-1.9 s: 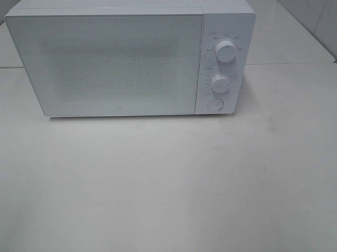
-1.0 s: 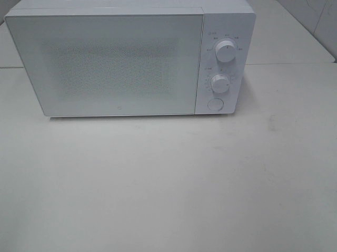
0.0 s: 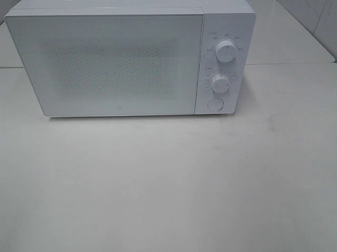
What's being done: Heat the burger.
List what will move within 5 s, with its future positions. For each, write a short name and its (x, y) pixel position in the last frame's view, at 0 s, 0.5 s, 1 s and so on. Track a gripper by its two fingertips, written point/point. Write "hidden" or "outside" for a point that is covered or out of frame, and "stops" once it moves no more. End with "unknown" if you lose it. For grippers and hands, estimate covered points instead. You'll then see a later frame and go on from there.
black robot gripper: outside outside outside (311, 50)/(316, 46) (305, 71)/(309, 68) (292, 92)/(298, 89) (259, 107)/(264, 106) (224, 103)/(228, 101) (219, 92)/(223, 91) (217, 93)/(222, 88) (231, 109)/(232, 106)

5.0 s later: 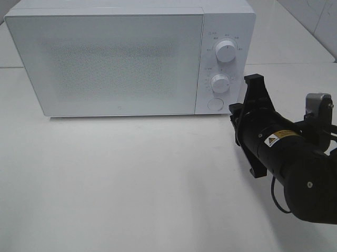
white microwave door: (111, 65) (111, 65) (111, 65) (111, 65) (111, 65) (111, 65) (111, 66) (92, 91) (76, 110) (72, 113) (72, 113)
black robot gripper: (231, 109)/(232, 106) (233, 118)/(234, 115) (228, 116)/(229, 113) (222, 111)/(223, 108) (216, 107)/(217, 103) (215, 106)/(216, 103) (214, 105)/(215, 102) (214, 104)/(214, 101) (214, 104)/(215, 101) (212, 100)/(213, 96) (210, 109)/(211, 105)

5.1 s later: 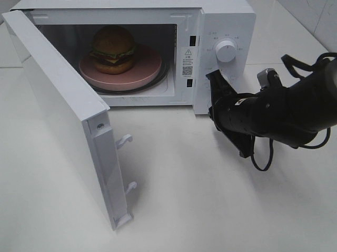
black robot gripper: (210, 112)/(211, 108) (181, 93)/(197, 125) (187, 113)/(209, 133) (208, 128)/(230, 143) (231, 134)/(254, 146) (228, 121)/(265, 121) (228, 124)/(256, 116) (201, 121)/(224, 111) (169, 112)/(189, 103) (149, 103)/(165, 93) (137, 97)/(147, 85)

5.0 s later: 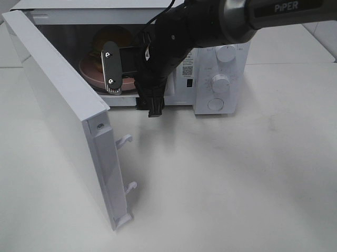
pink plate: (121, 67) (122, 66) (124, 64) (127, 63) (127, 64) (121, 66) (121, 69) (124, 75) (124, 80) (137, 88) (160, 98)
burger: (113, 50) (115, 48) (116, 46) (121, 44) (125, 45) (119, 46) (118, 49) (122, 53) (122, 56) (135, 61) (157, 69)
black robot gripper: (137, 97)/(147, 85) (134, 92)/(142, 82) (132, 87)/(137, 79) (131, 83)/(133, 77) (132, 83)/(134, 79) (133, 84)/(135, 79) (138, 87)/(140, 82) (147, 92)/(149, 87) (151, 97)/(153, 92) (170, 102)/(172, 97) (197, 117)/(200, 111)

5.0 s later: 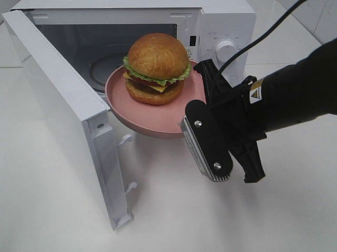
pink plate: (160, 98) (185, 112) (232, 113) (279, 114) (326, 115) (336, 106) hidden hidden hidden hidden hidden
burger: (157, 69) (179, 79) (226, 80) (273, 80) (321, 80) (336, 87) hidden hidden hidden hidden hidden
black robot gripper: (197, 117)/(200, 111) (219, 152)/(215, 147) outside outside outside outside outside outside outside (328, 205)/(333, 197) (325, 209)/(332, 200)

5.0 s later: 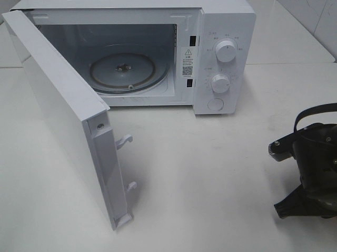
black robot gripper: (325, 209)/(332, 200) (324, 217)/(330, 204) (322, 226)/(328, 209) outside outside outside outside outside outside outside outside

